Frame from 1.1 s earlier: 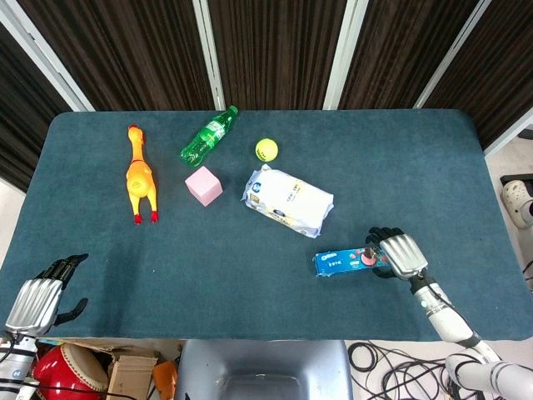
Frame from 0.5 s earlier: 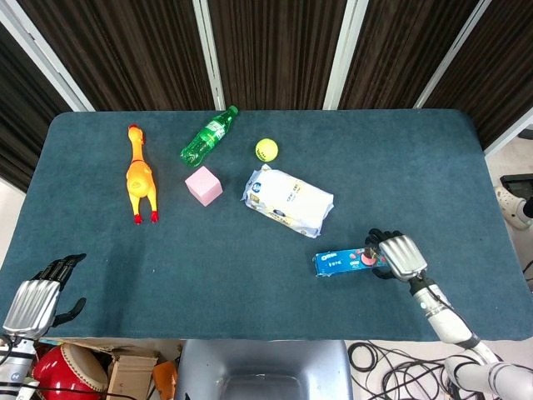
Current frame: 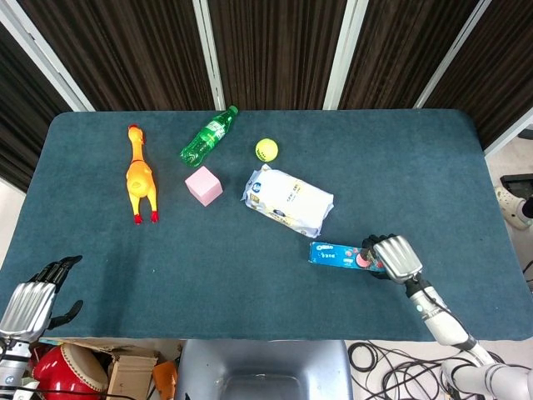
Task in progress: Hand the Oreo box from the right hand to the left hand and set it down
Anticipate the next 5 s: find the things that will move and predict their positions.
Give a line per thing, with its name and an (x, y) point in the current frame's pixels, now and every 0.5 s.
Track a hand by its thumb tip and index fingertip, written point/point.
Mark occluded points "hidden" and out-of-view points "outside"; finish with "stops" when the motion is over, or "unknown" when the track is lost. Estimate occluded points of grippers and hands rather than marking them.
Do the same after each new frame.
blue Oreo box: (351, 258) (323, 267) (264, 277) (219, 288) (211, 287) (209, 284) (207, 282) (207, 279) (189, 267) (152, 250) (138, 257)
left hand: (81, 302)/(82, 257) (82, 304)/(83, 259) (109, 307)/(118, 262) (155, 307)/(169, 257) (183, 317)/(200, 269) (196, 302)/(207, 272) (192, 297)/(200, 266) (188, 296)/(195, 264) (168, 284)/(174, 254) (132, 270)/(135, 240) (119, 276)/(122, 246)
right hand: (371, 272)/(364, 245) (346, 279)/(337, 251) (294, 286)/(278, 256) (251, 293)/(233, 263) (241, 293)/(224, 263) (238, 292)/(222, 262) (236, 291)/(222, 262) (238, 290)/(219, 250) (271, 290)/(247, 236) (347, 296)/(332, 245) (382, 305)/(372, 255)

